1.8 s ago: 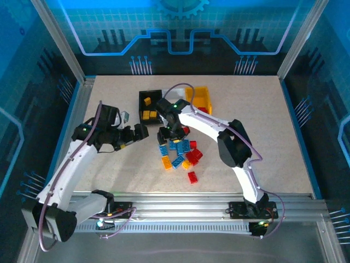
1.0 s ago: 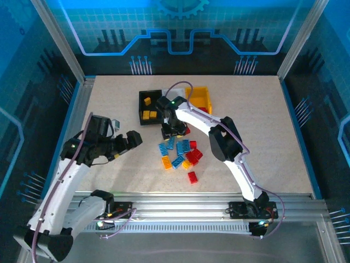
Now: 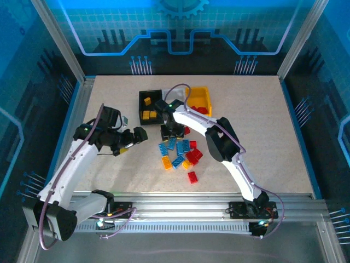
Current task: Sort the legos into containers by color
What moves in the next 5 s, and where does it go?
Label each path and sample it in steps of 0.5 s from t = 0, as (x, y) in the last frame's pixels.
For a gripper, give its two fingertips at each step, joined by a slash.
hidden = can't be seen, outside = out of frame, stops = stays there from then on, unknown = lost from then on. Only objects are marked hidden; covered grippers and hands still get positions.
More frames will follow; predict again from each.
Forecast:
blue lego brick: (172, 144) (170, 146) (169, 149) (171, 149) (169, 148) (169, 138) (173, 109) (174, 107) (174, 111) stops
blue lego brick: (163, 149) (162, 151) (161, 155) (160, 157) stops
robot's left gripper: (129, 148)/(145, 139) (128, 149)/(145, 140) (126, 153)/(143, 145) (126, 154)/(143, 146) (125, 156)/(142, 148) (126, 156)/(143, 147) (129, 155)/(146, 147) (137, 160)/(156, 156) (147, 157)/(162, 156) (153, 154)/(167, 155) (155, 154)/(164, 156)
robot's right gripper: (167, 141)/(177, 139) (166, 143)/(175, 141) (162, 146)/(171, 144) (167, 149)/(175, 147) (163, 145)/(169, 144) (166, 138)/(171, 137) (170, 102)/(176, 102) (169, 102)/(177, 103) (178, 115)/(188, 115) (185, 133)/(196, 132) (186, 134)/(197, 133)

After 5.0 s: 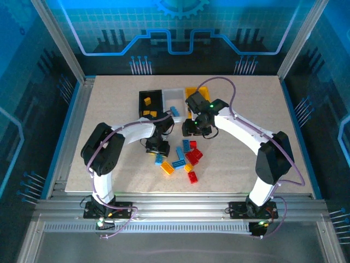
blue lego brick: (159, 158) (157, 158) (154, 130) (164, 102) (175, 97) (175, 103) (175, 107) stops
robot's left gripper: (155, 154)/(164, 156) (155, 154)/(161, 155) (152, 127)/(158, 127) (161, 98)/(167, 98) (172, 94)/(178, 93) (170, 98)/(180, 97) (151, 113)/(167, 112) (123, 159)/(141, 153) (118, 164)/(137, 156) (115, 168)/(134, 159) (115, 169)/(134, 160)
robot's right gripper: (186, 134)/(197, 133) (186, 133)/(197, 133) (191, 130)/(202, 131) (204, 132)/(215, 134) (205, 142)/(216, 144) (203, 146)/(214, 147) (190, 150)/(201, 149) (157, 170)/(167, 162) (158, 172)/(167, 163) (163, 172)/(171, 165) (165, 171)/(172, 164)

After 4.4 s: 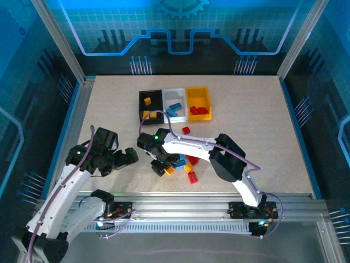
long yellow lego brick: (167, 168) (167, 168) (167, 155) (164, 133) (155, 107) (153, 106) stops
robot's left gripper: (115, 168)/(134, 159) (115, 168)/(134, 160) (114, 169)/(133, 161) (114, 167)/(133, 158) (118, 163)/(136, 153) (119, 162)/(138, 153) (129, 157)/(147, 150) (144, 152)/(162, 147) (141, 154)/(158, 149) (137, 159)/(155, 153) (137, 160)/(155, 154)
robot's right gripper: (163, 173)/(171, 165) (165, 171)/(172, 164) (167, 169)/(172, 164) (162, 133)/(168, 131) (147, 102)/(153, 103) (150, 96)/(159, 100) (158, 102)/(168, 105) (185, 127)/(197, 126) (183, 128)/(194, 124) (182, 130)/(192, 126) (183, 133)/(190, 130)

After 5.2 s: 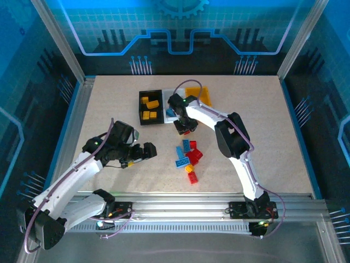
blue lego brick: (186, 145) (186, 145) (186, 145) (186, 145) (186, 145) (186, 145) (185, 146) (185, 146) (186, 146) (181, 123) (172, 105)
small red lego brick: (186, 130) hidden hidden hidden hidden hidden hidden hidden hidden (197, 112) (197, 112)
robot's left gripper: (137, 161)/(154, 155) (139, 160)/(156, 153) (139, 159)/(157, 152) (141, 158)/(158, 152) (151, 155)/(167, 148) (151, 153)/(167, 147) (146, 157)/(162, 150) (145, 157)/(162, 150) (145, 159)/(162, 151) (144, 160)/(160, 152) (140, 162)/(157, 155)
robot's right gripper: (183, 133)/(189, 130) (186, 126)/(191, 125) (193, 104)/(199, 104) (193, 107)/(202, 107) (192, 147)/(203, 144) (181, 143)/(191, 140) (179, 142)/(188, 139) (181, 145)/(190, 142) (183, 146)/(188, 144) (176, 125)/(181, 124) (167, 98)/(174, 100)

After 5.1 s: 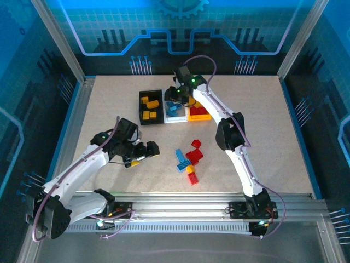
small red lego brick: (196, 144) (196, 144) (196, 144) (196, 143) (196, 143) (196, 131) (195, 117) (195, 102) stops
robot's left gripper: (140, 162)/(157, 154) (145, 160)/(162, 155) (154, 156)/(171, 151) (150, 159)/(167, 154) (147, 162)/(164, 157) (147, 162)/(164, 157) (146, 163)/(163, 158) (144, 165)/(162, 160) (147, 162)/(164, 157) (152, 158)/(169, 152) (149, 163)/(165, 157)
robot's right gripper: (166, 100)/(174, 101) (177, 108)/(186, 108) (193, 140)/(205, 140) (192, 142)/(205, 145) (192, 143)/(202, 146) (194, 143)/(200, 145) (196, 117)/(203, 120) (192, 101)/(200, 105) (195, 112)/(206, 115) (191, 153)/(203, 150) (189, 177)/(200, 171)

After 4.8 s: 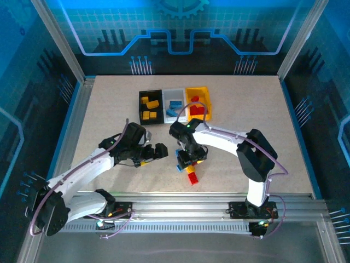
red lego brick: (193, 179) (193, 179) (197, 169) (200, 160) (197, 130) (195, 107) stops
robot's left gripper: (150, 161)/(166, 155) (148, 164)/(164, 158) (145, 166)/(161, 160) (143, 166)/(160, 160) (142, 165)/(158, 159) (140, 166)/(156, 159) (141, 165)/(158, 159) (147, 160)/(163, 153) (149, 157)/(165, 149) (148, 159)/(163, 151) (146, 162)/(161, 154)
robot's right gripper: (186, 167)/(198, 162) (190, 178)/(200, 172) (191, 181)/(197, 178) (195, 170)/(200, 168) (197, 122)/(203, 124) (191, 103)/(196, 106) (192, 104)/(199, 107) (195, 110)/(204, 112) (187, 168)/(197, 163) (188, 173)/(197, 168) (188, 175)/(196, 170)

